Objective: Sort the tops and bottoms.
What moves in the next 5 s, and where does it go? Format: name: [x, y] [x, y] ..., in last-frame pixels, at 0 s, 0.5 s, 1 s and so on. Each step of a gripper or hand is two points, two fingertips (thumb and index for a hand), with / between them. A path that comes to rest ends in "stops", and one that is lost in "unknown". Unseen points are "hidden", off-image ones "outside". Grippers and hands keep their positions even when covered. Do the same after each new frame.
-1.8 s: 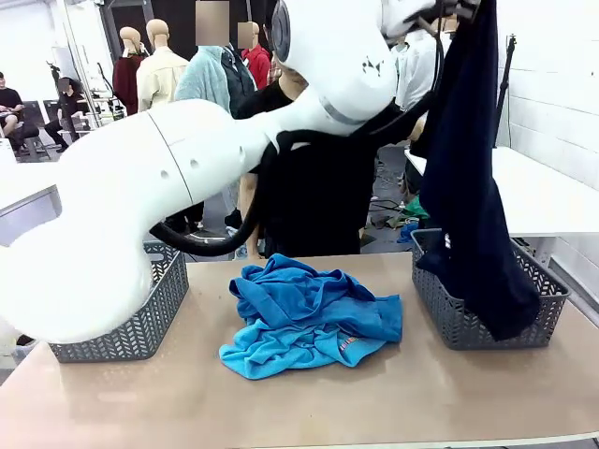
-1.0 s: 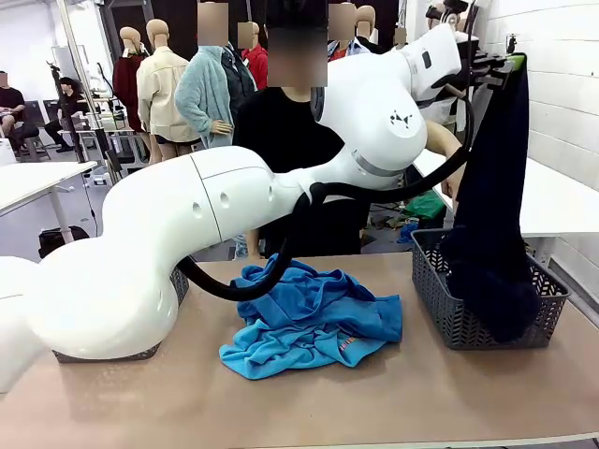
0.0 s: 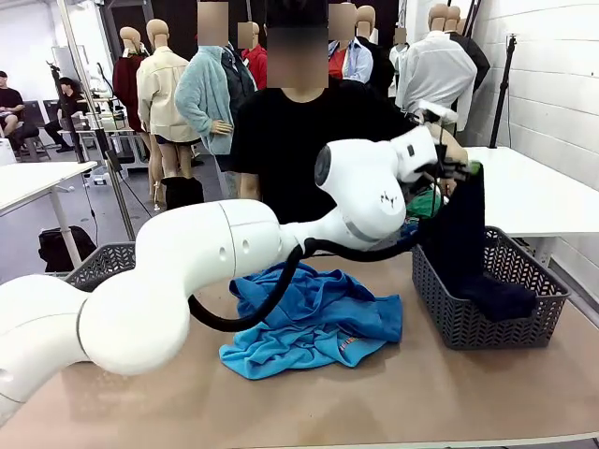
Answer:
dark navy garment: [471, 254] [482, 276] [482, 285] [483, 289] [484, 292] stops
hand on the right: [446, 193]/[456, 211] [454, 192]/[461, 208] outside outside outside [367, 257]/[373, 268] stops
robot's left gripper: [476, 162]/[476, 162] [485, 208]/[485, 208] [492, 221]/[481, 212] [486, 206]/[464, 187] [425, 169]/[400, 147] [346, 187]/[320, 163] [367, 179]/[340, 157] [275, 143]/[245, 123] [135, 171]/[88, 160] [96, 176]/[42, 172] [105, 178]/[53, 172]

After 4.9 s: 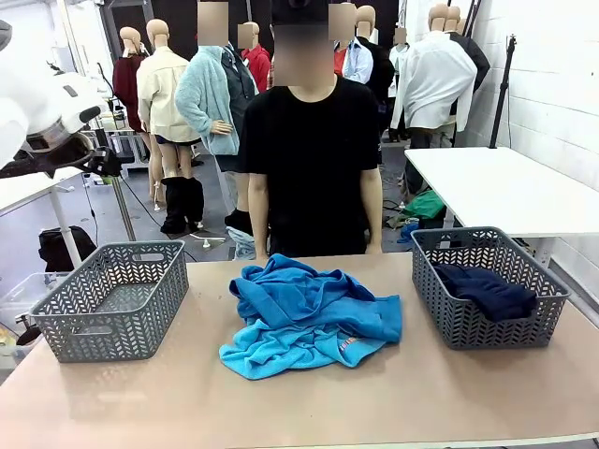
robot's left gripper: [106, 178]/[54, 173] [104, 177]/[52, 171] [104, 177]/[52, 171] [104, 177]/[52, 171] [104, 177]/[52, 171] [104, 177]/[52, 171] [104, 177]/[52, 171] [104, 177]/[52, 171] [49, 167]/outside outside outside
robot's right gripper: outside [597, 86]/[541, 107] [403, 113]/[373, 147] [372, 203]/[354, 236] [375, 198]/[357, 232] [348, 206]/[334, 239] [291, 242]/[283, 267] [290, 263]/[283, 283] [292, 267]/[283, 287] [297, 270]/[289, 290] [296, 275]/[288, 295]

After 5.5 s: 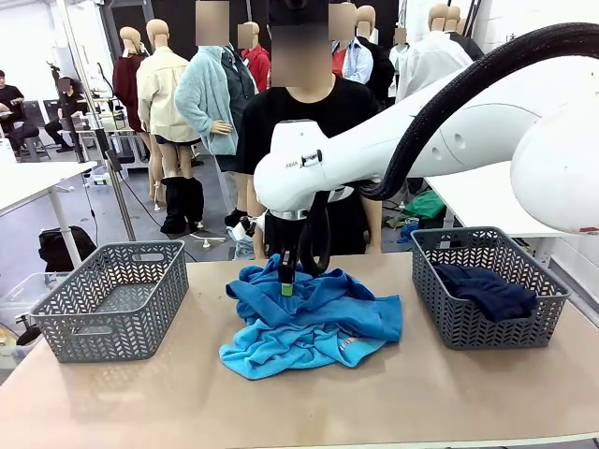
medium blue garment: [296, 293] [295, 285] [297, 259] [307, 216] [320, 166] [322, 137] [309, 140] [324, 131] [309, 145] [320, 134] [313, 139]
hand on the left: [265, 266]/[261, 277] [265, 266]/[261, 277] outside outside outside [266, 263]/[261, 274] [266, 257]/[259, 267] [182, 176]/[170, 181] [150, 207]/[138, 229] [141, 208]/[129, 231] [139, 212]/[130, 234]
robot's right gripper: [291, 282]/[288, 293] [289, 275]/[288, 277] [297, 216]/[296, 218] [314, 124]/[313, 127] [333, 19]/[330, 21] outside outside stops

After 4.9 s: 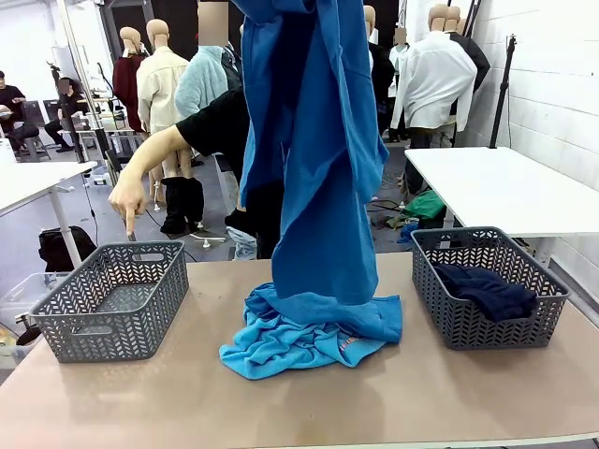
medium blue garment: [314, 140] [312, 134] [259, 131] [170, 132] [138, 135] [106, 137] [87, 128] [80, 123] [85, 157] [109, 194] [114, 208]
hand on the left: [138, 212]/[129, 235] [145, 208]/[134, 230] [151, 204]/[138, 224] [154, 202]/[140, 218] outside outside outside [158, 206]/[147, 219] [159, 203]/[147, 219] [168, 198]/[156, 213] [169, 201]/[159, 211]
robot's right gripper: outside outside outside outside outside outside outside outside [91, 32]/[88, 32] [116, 113]/[112, 113] [120, 123]/[116, 123]

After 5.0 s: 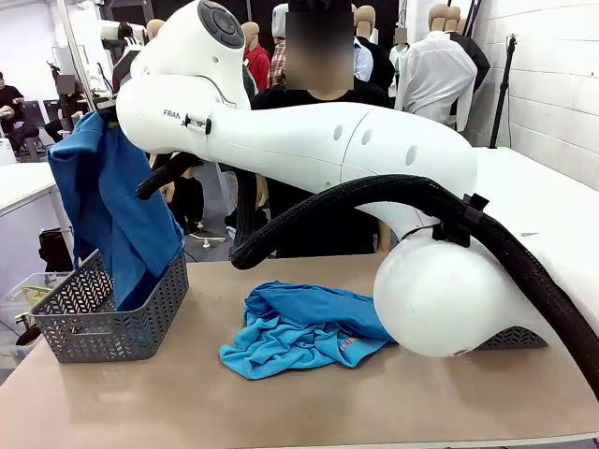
medium blue garment: [114, 208] [121, 237] [128, 267] [133, 281] stops
hand on the left: [169, 201]/[159, 211] outside outside [162, 206]/[153, 216] outside outside outside [268, 262]/[263, 272] stops
robot's right gripper: [120, 123]/[116, 123] [119, 131]/[116, 131] [128, 205]/[125, 205] [149, 253]/[146, 253] [156, 243]/[139, 248] [180, 239]/[148, 250] [176, 206]/[142, 219] [179, 215]/[146, 229] [217, 181]/[184, 196] [330, 131]/[291, 147] [341, 134]/[300, 148]

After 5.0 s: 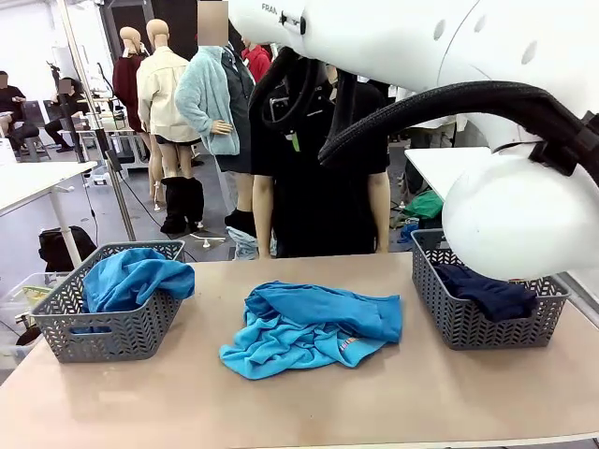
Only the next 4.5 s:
robot's left gripper: outside outside [95, 208]/[55, 190] [124, 224]/[88, 203] [175, 231]/[143, 208] [288, 258]/[265, 232] [298, 263]/[276, 237] [310, 292]/[290, 268] [309, 310]/[291, 287] [306, 313]/[291, 292]
robot's right gripper: [341, 134]/[300, 148] [383, 127]/[341, 139] [518, 116]/[465, 120] [558, 151]/[500, 150] outside/[546, 152] outside/[556, 180] outside/[567, 175] stops

